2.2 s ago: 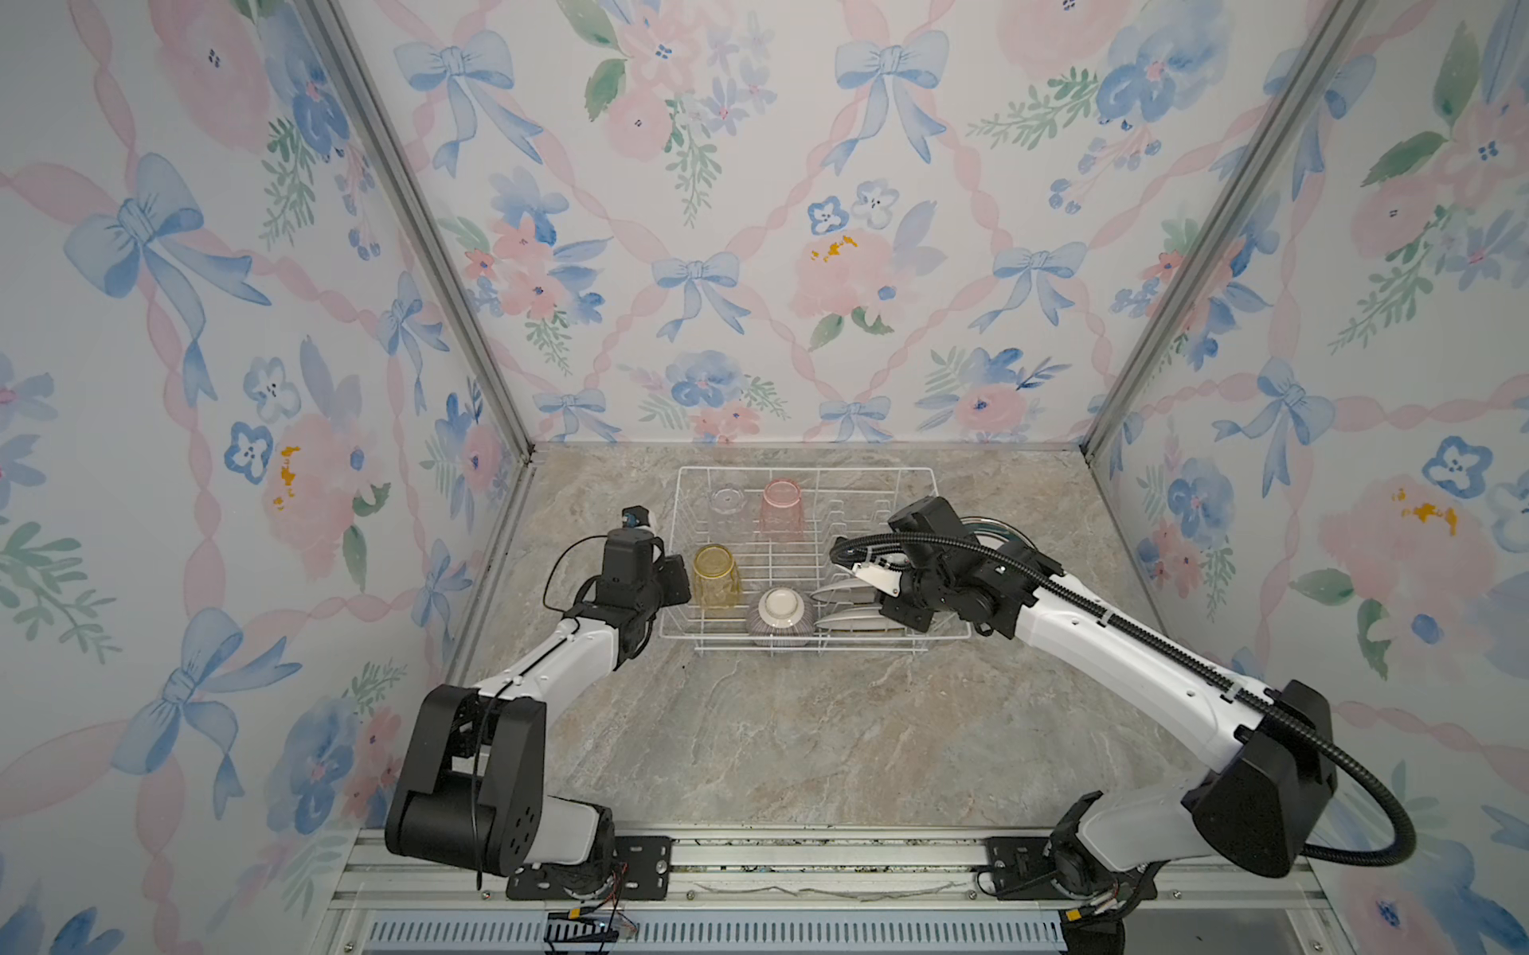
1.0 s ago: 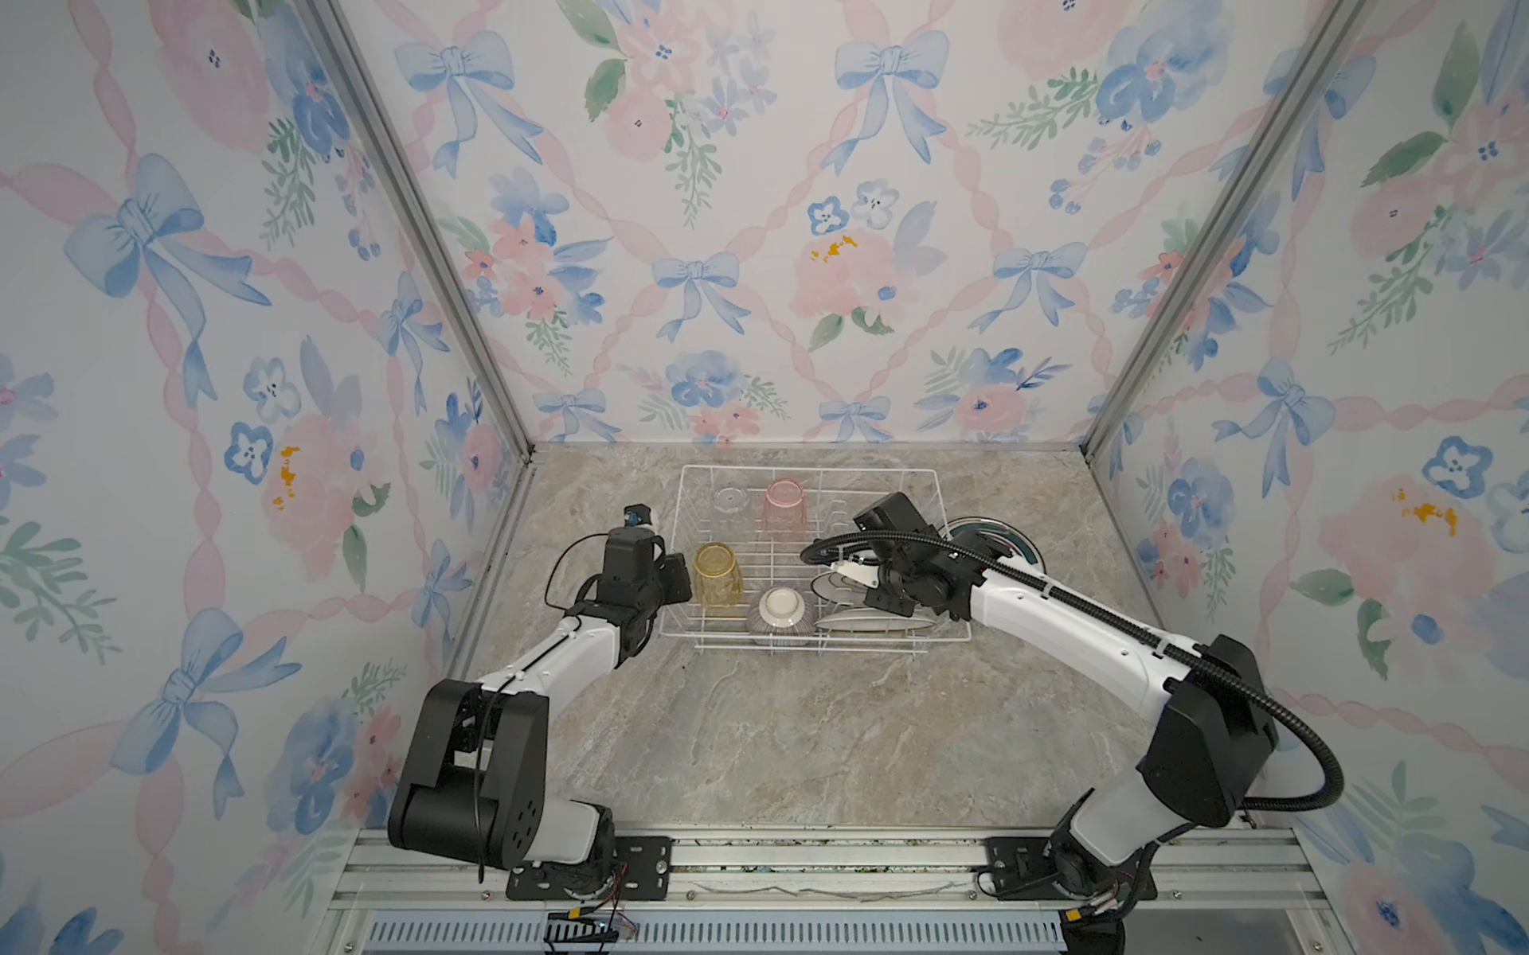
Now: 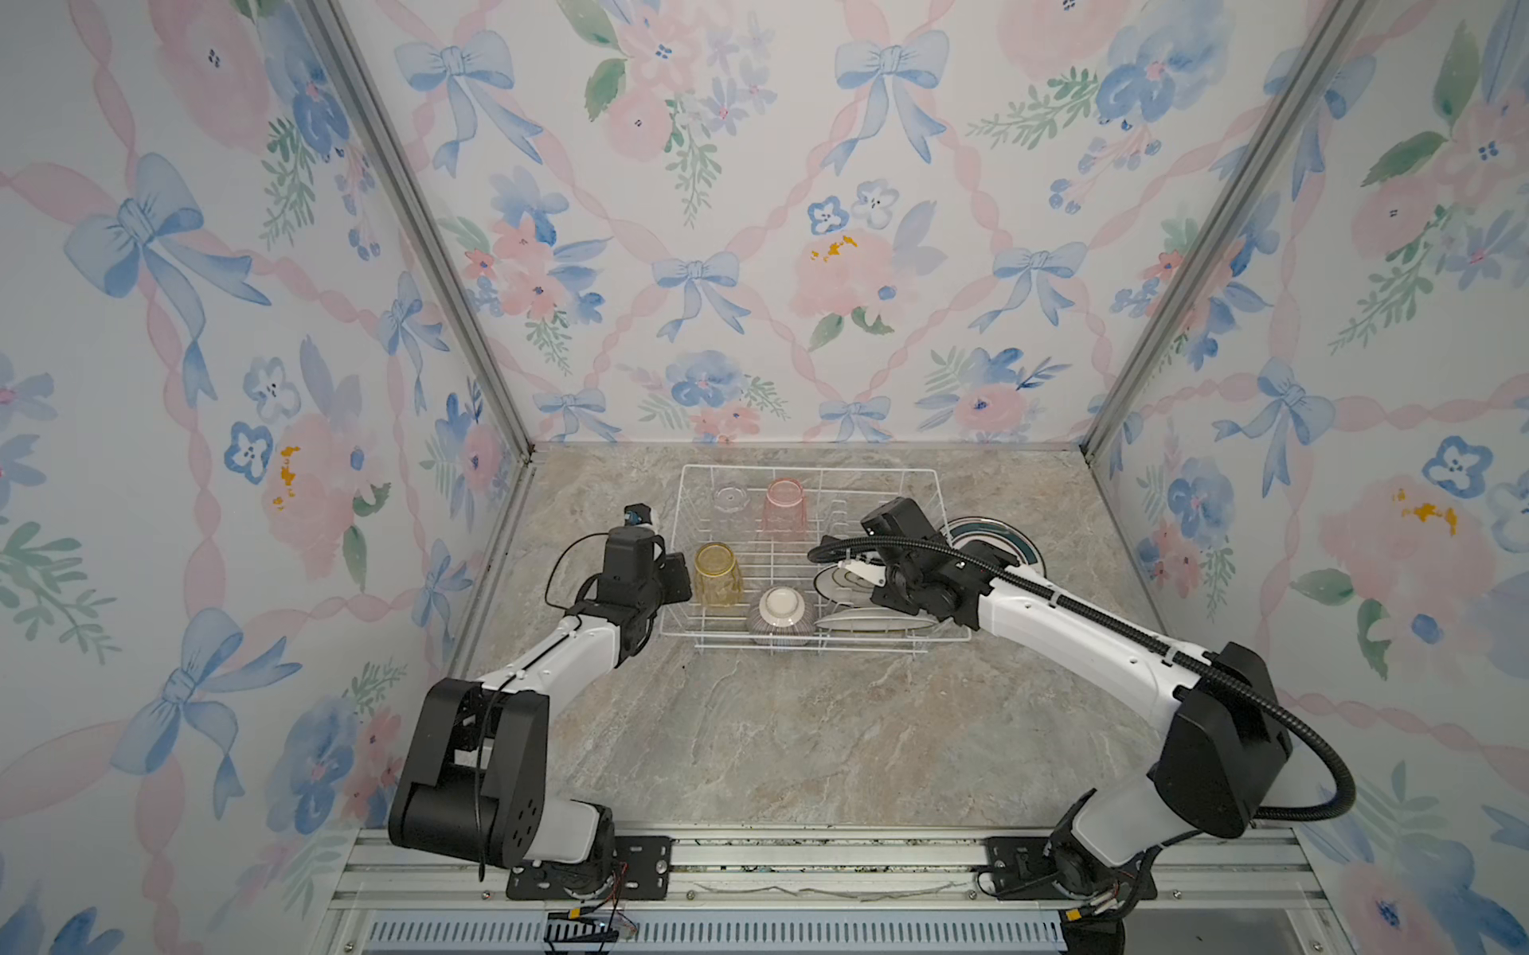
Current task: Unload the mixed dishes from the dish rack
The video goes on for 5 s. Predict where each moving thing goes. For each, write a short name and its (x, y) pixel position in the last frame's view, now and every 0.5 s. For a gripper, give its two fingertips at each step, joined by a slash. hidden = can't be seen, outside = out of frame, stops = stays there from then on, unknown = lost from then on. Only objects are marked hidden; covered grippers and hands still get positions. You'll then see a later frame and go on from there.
white plate with dark rim: (867, 585) (887, 543) (926, 495) (1016, 486) (1058, 518) (1022, 540) (994, 556) stops
robot's right gripper: (888, 564)/(889, 560) (908, 550)/(910, 546) (974, 487)/(978, 485) (1065, 497)/(1068, 497) (1088, 552)/(1089, 554) (1049, 569)/(1050, 572) (1022, 583)/(1023, 585) (1019, 579)/(1022, 586) (1014, 586)/(1022, 600) (1014, 595)/(1025, 611) (1023, 573)/(1038, 583)

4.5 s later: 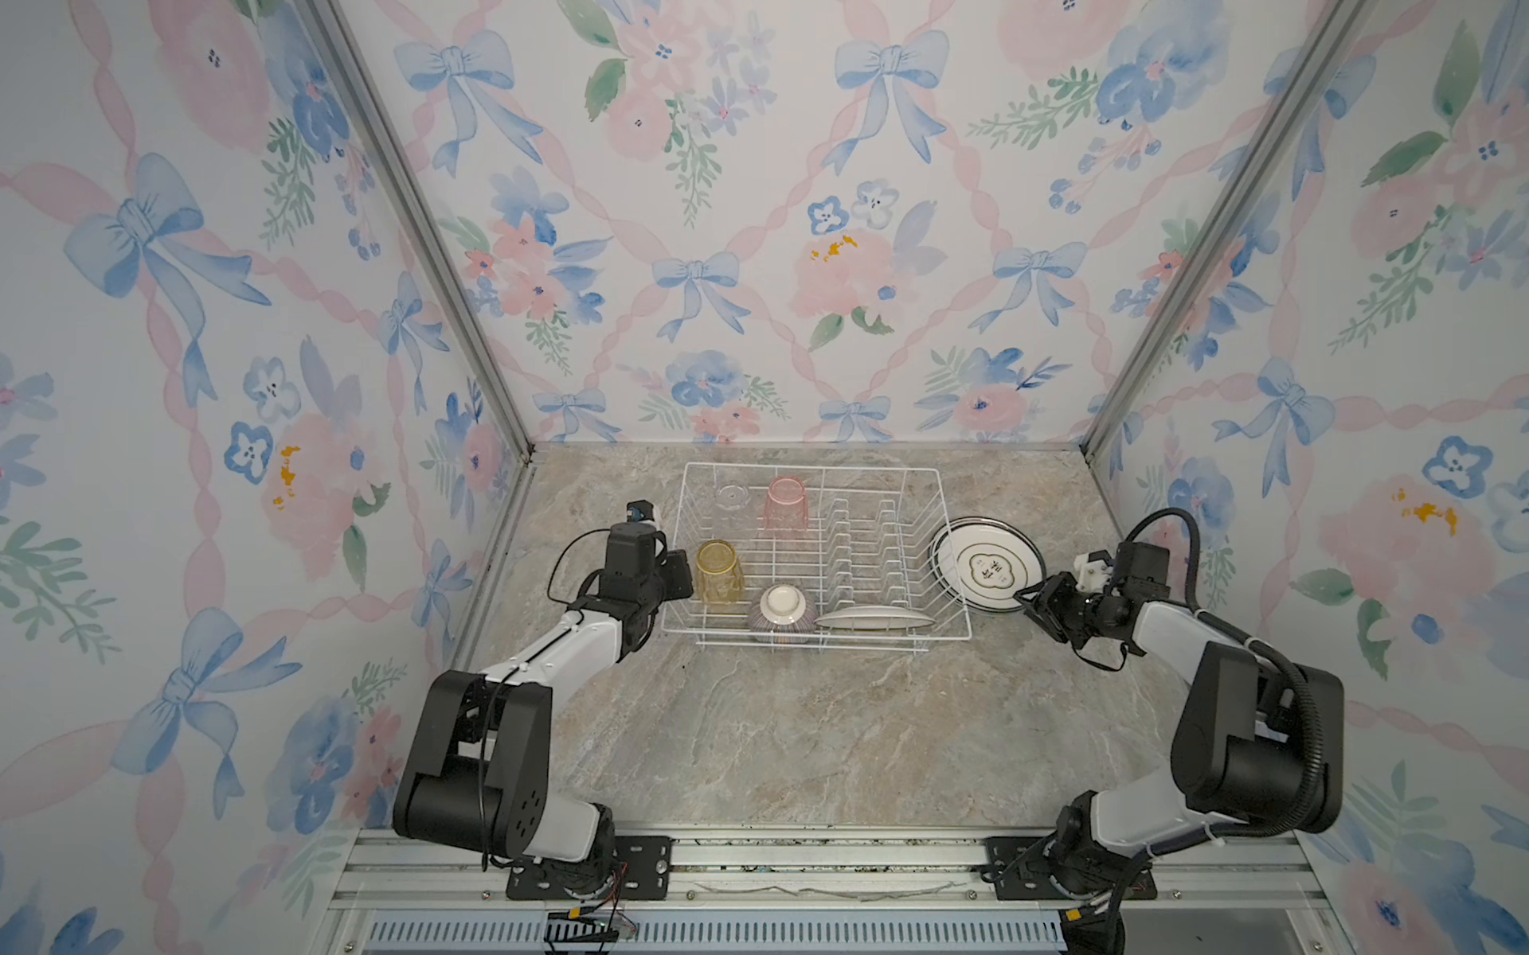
white plate with dark rim: (872, 618) (872, 618) (872, 618) (872, 618) (872, 618) (874, 618) (874, 618) (874, 618) (880, 607) (892, 579) (961, 510)
robot's right gripper: (1014, 595)/(1025, 611) (1023, 573)/(1038, 583) (921, 581)/(939, 562) (885, 633)/(892, 606) (882, 628)/(888, 605) (880, 627)/(884, 606) (880, 623)/(884, 606) (882, 602)/(883, 596) (883, 600)/(884, 595) (902, 578)/(903, 573) (992, 504)/(996, 502)

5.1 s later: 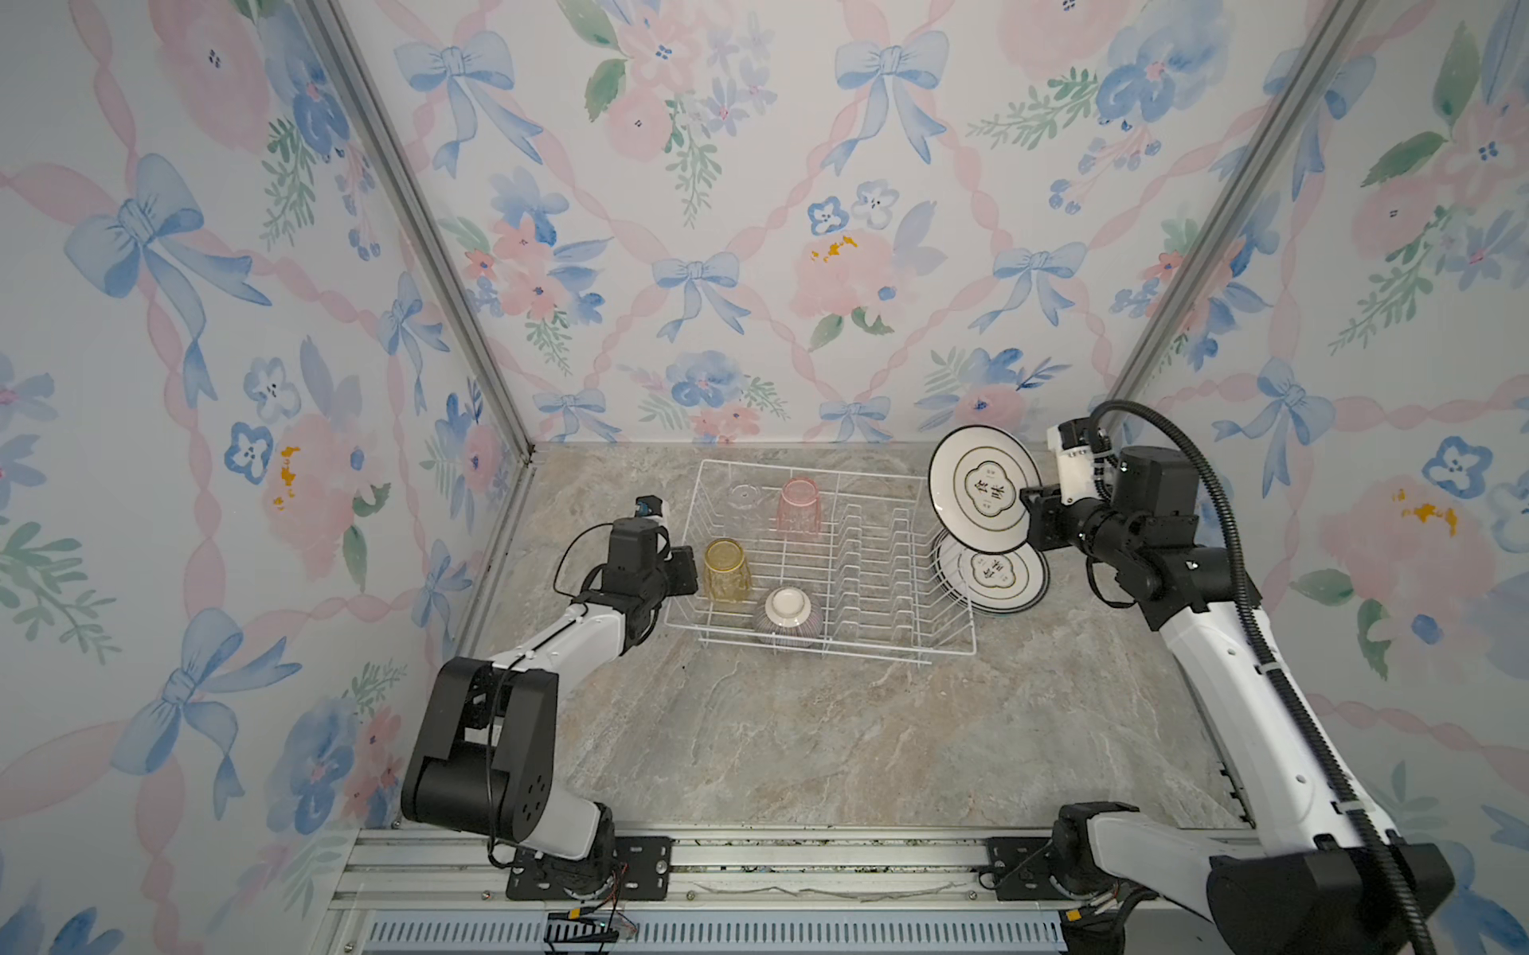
white plate with dark rim: (984, 489) (1046, 527) (1041, 539) (1016, 547) (1000, 550) (997, 554) stops
robot's right gripper: (1020, 494)/(1024, 493) (1086, 537)/(1089, 539) (1069, 557)/(1071, 560) (1038, 569)/(1039, 572) (1023, 568)/(1024, 571) (1015, 575)/(1022, 588) (1028, 577)/(1040, 590) (1032, 588)/(1046, 601) (1033, 583)/(1048, 595) (1030, 579)/(1041, 587) (1026, 561)/(1037, 568)

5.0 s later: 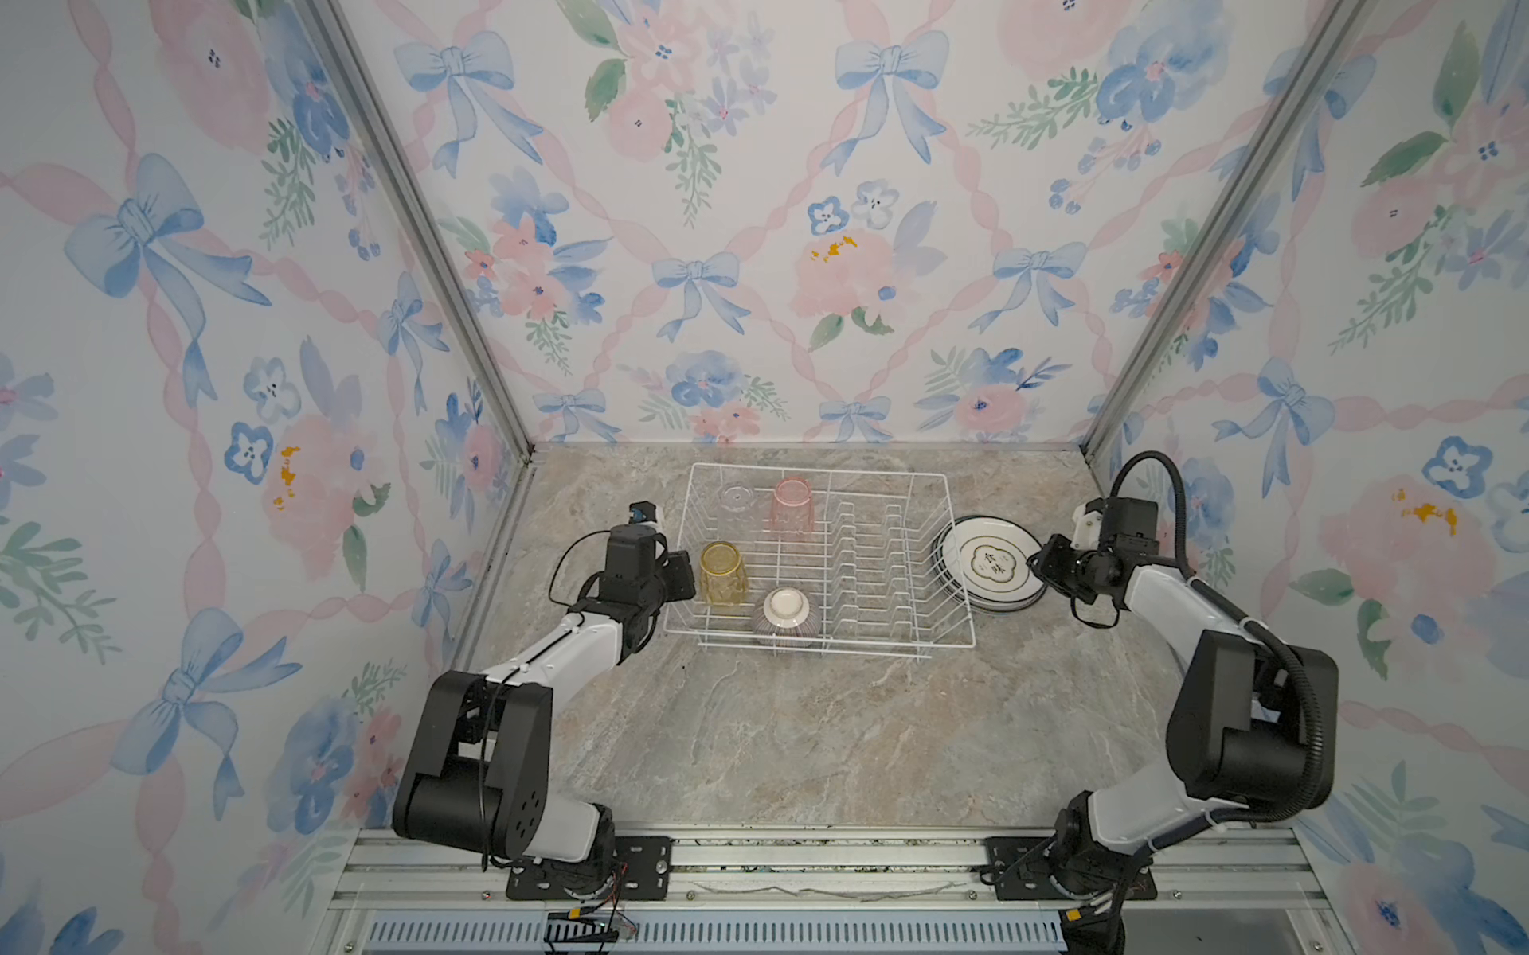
robot's left gripper: (680, 563)/(682, 563) (679, 564)/(681, 564) (678, 569)/(681, 569) (677, 573)/(682, 572) (675, 579)/(684, 578) (670, 578)/(680, 577) (669, 576)/(679, 574) (666, 560)/(676, 559) (681, 535)/(690, 534) (715, 533)/(730, 531) (745, 515)/(756, 513)
robot's right gripper: (1026, 561)/(1037, 568) (944, 500)/(961, 499) (835, 531)/(859, 520) (787, 511)/(819, 498) (768, 503)/(811, 487) (762, 506)/(806, 491) (761, 509)/(804, 495) (768, 508)/(802, 498) (781, 506)/(815, 499) (788, 484)/(820, 482) (800, 473)/(824, 479)

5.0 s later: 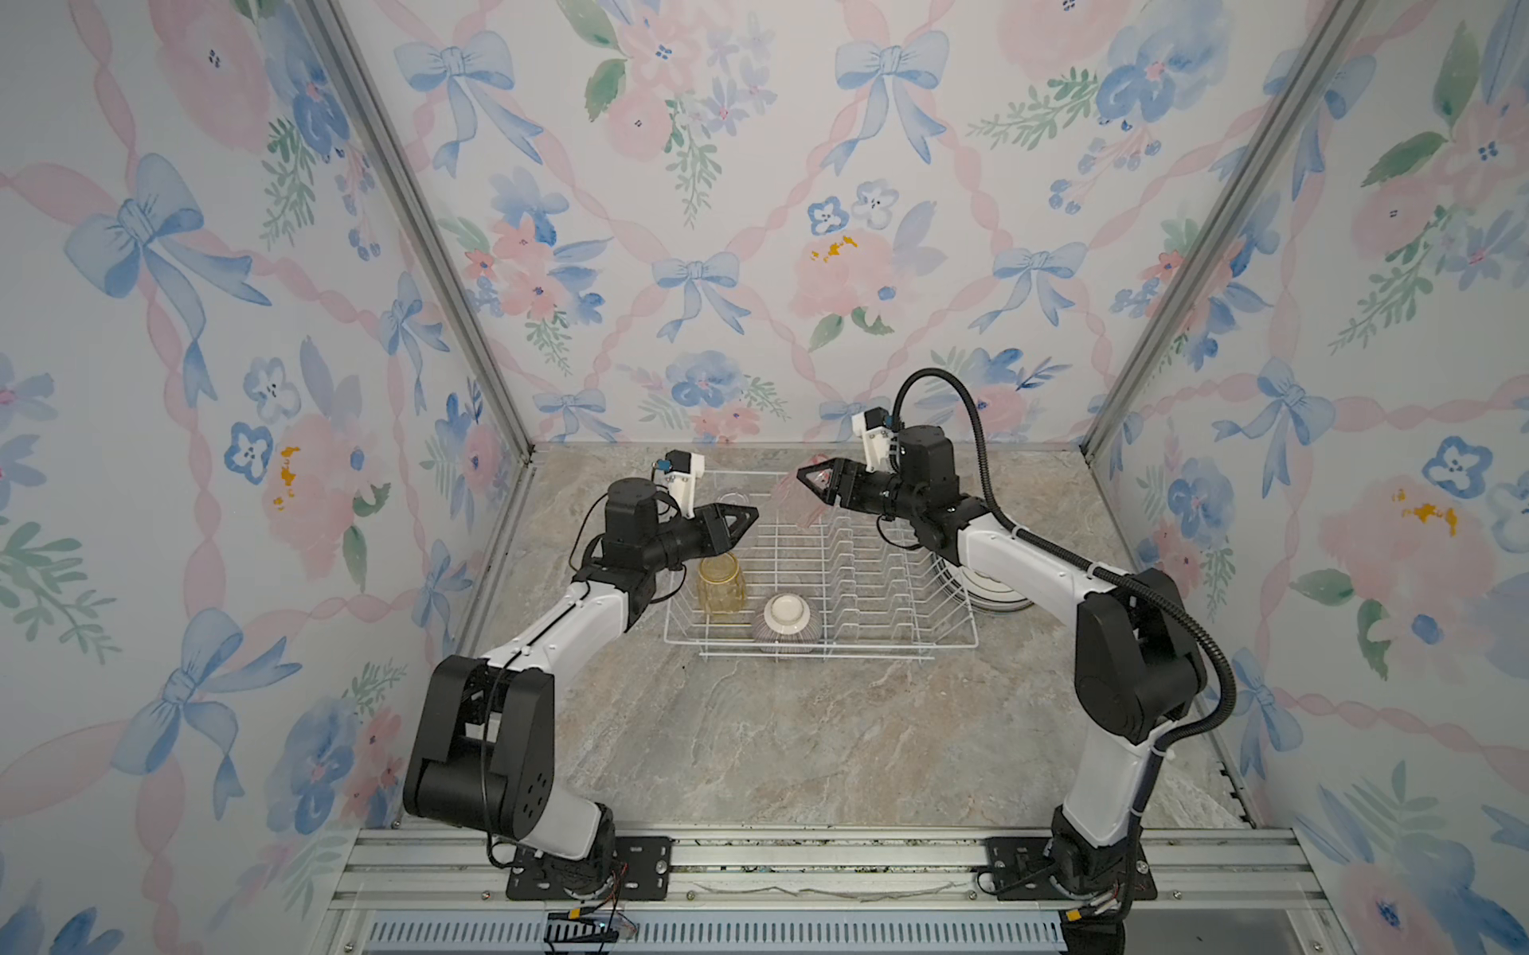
pink translucent cup: (800, 497) (798, 491) (795, 489) (790, 489) (786, 487) (786, 487) (796, 487) (831, 541) (887, 673) (862, 698) (855, 687)
robot's left gripper: (745, 515)/(756, 513) (762, 514)/(771, 511) (767, 501)/(774, 499) (770, 503)/(774, 501) (773, 500)/(773, 500) (774, 497)/(775, 497) (775, 507)/(776, 507) (824, 542)/(825, 543) (881, 695)/(883, 697) (876, 714)/(877, 716) (860, 709)/(860, 710)
robot's right gripper: (800, 473)/(824, 479) (795, 462)/(812, 473) (793, 463)/(808, 475) (780, 470)/(795, 483) (779, 462)/(792, 476) (774, 461)/(788, 477) (782, 466)/(804, 478) (860, 456)/(908, 454) (909, 470)/(962, 469) (934, 487)/(988, 488) (936, 484)/(987, 486)

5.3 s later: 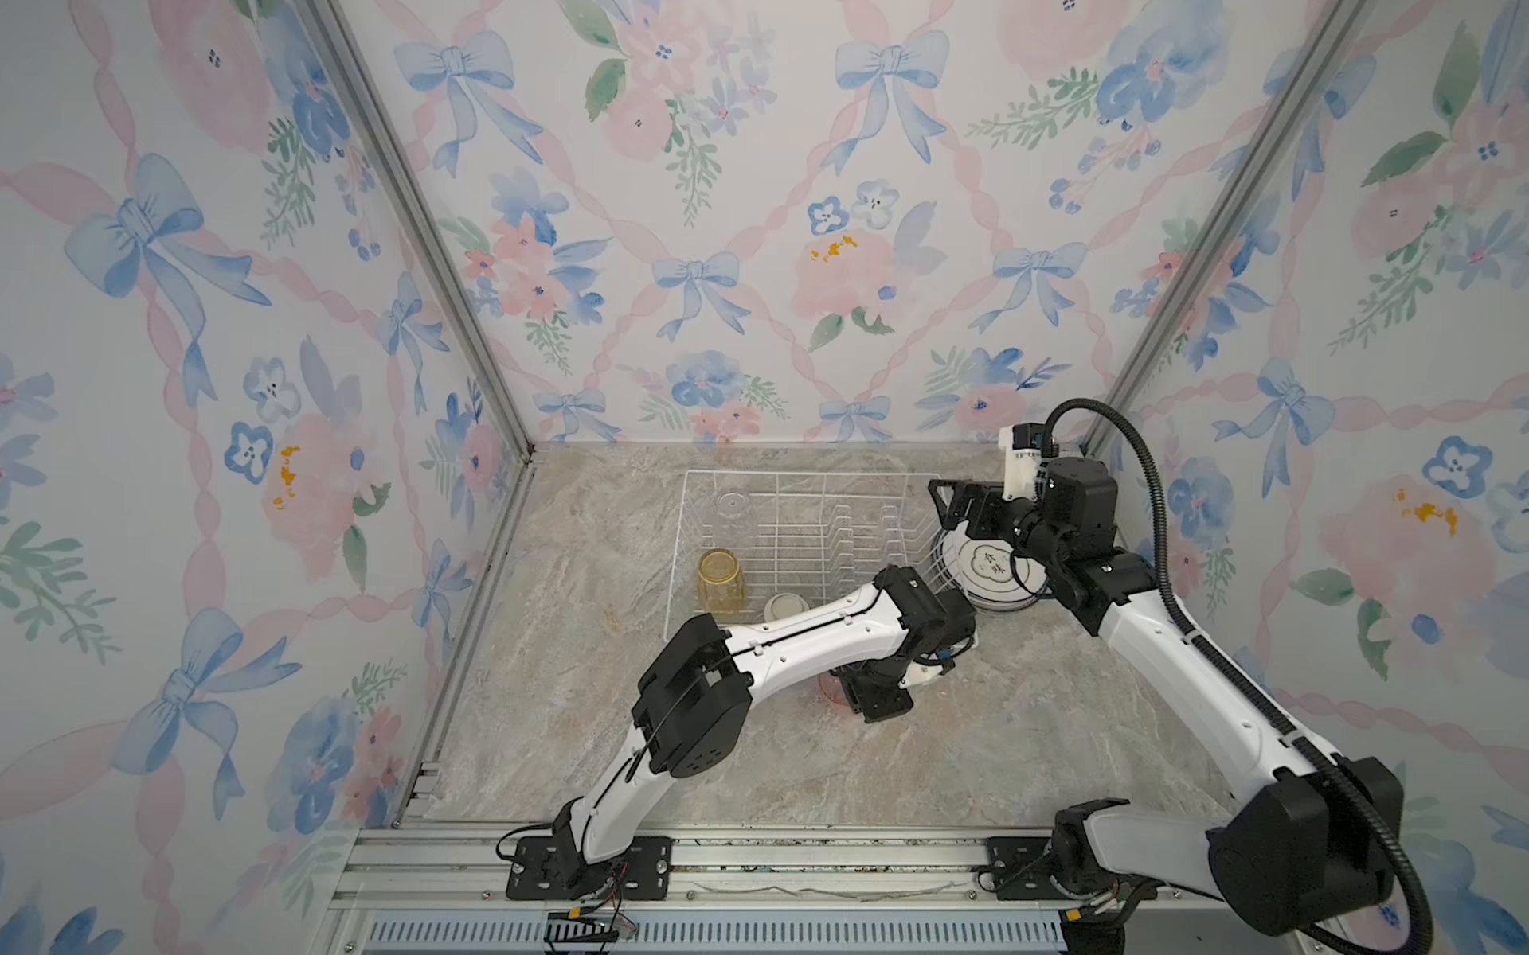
robot's left gripper: (857, 709)/(857, 710) (852, 703)/(857, 714) (859, 685)/(868, 707) (862, 671)/(874, 697) (801, 524)/(824, 541) (647, 503)/(692, 502) (619, 514)/(661, 507) (615, 518)/(656, 511) (615, 519)/(655, 512) (618, 519)/(657, 512) (637, 526)/(672, 520)
robot's right gripper: (932, 484)/(984, 486) (931, 486)/(982, 488) (932, 486)/(982, 489) (928, 488)/(978, 492) (903, 496)/(951, 495) (756, 544)/(795, 518) (702, 575)/(740, 544) (699, 587)/(738, 556) (696, 597)/(735, 566) (698, 585)/(728, 561) (713, 576)/(744, 557)

